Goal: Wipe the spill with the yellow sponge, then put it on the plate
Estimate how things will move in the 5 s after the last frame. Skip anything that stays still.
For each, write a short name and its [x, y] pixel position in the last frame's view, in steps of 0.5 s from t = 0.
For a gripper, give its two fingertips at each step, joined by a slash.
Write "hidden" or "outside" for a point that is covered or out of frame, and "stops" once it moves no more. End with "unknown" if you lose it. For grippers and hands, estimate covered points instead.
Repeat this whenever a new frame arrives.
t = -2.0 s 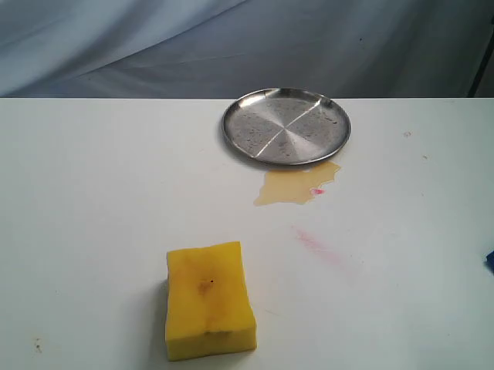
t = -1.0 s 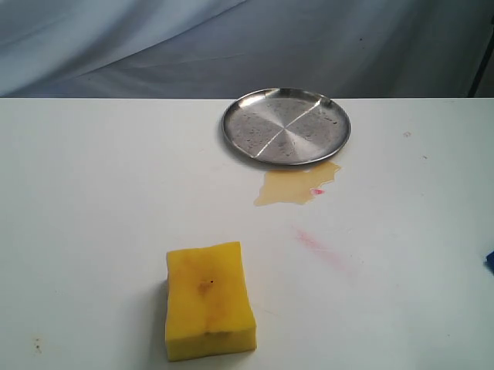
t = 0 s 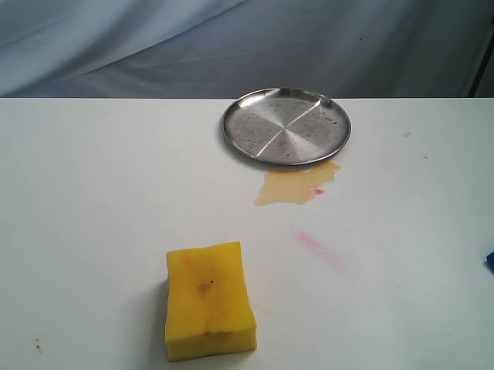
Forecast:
yellow sponge: [209, 301] [209, 301] [209, 301] [209, 301] [209, 301] [208, 302] [214, 291] [234, 263] [254, 234] [262, 187] [272, 192]
robot's right gripper: outside outside outside [393, 120]/[393, 120] [260, 234]/[302, 227] [215, 281]/[259, 265] [209, 293]/[238, 283] [221, 287]/[226, 285] [262, 228]/[266, 228] [265, 181]/[269, 181] [284, 187]/[288, 186]

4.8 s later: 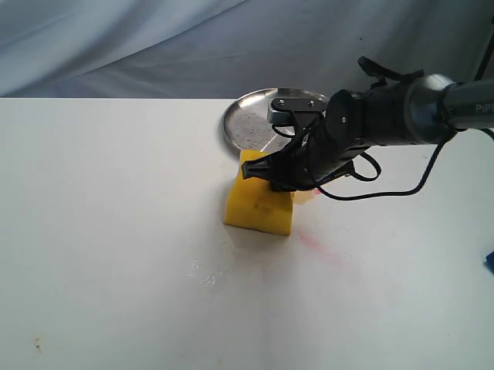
yellow sponge: [261, 193] [288, 190] [330, 179] [348, 172] [316, 176] [282, 182] [265, 194] [306, 200] [323, 192] [297, 199] [295, 199]
round steel plate: [286, 126] [286, 126] [287, 122] [287, 122] [283, 119] stops
robot's right gripper: [274, 186]/[277, 186] [304, 185]/[307, 185] [347, 175]/[350, 175] [363, 169]/[366, 169] [326, 171]/[329, 171] [283, 179]/[286, 179] [263, 190]/[266, 190] [323, 199]/[326, 199] [348, 187]/[351, 187] [281, 194]/[284, 193] [311, 198]/[313, 198]

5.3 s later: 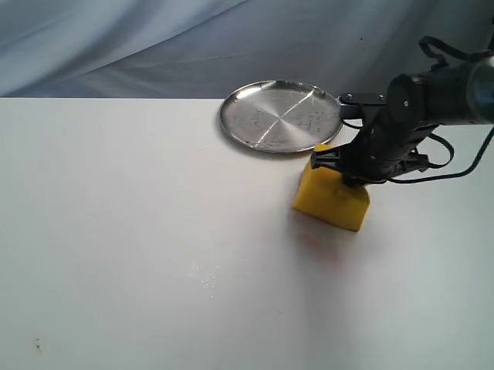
yellow sponge: [331, 188] [307, 154] [284, 119] [271, 103] [277, 115] stops
robot's right gripper: [346, 182]/[349, 182] [358, 136]/[360, 137] [297, 89]/[299, 89] [284, 97]/[286, 97] [273, 89]/[306, 94] [334, 30]/[334, 30] outside outside stops

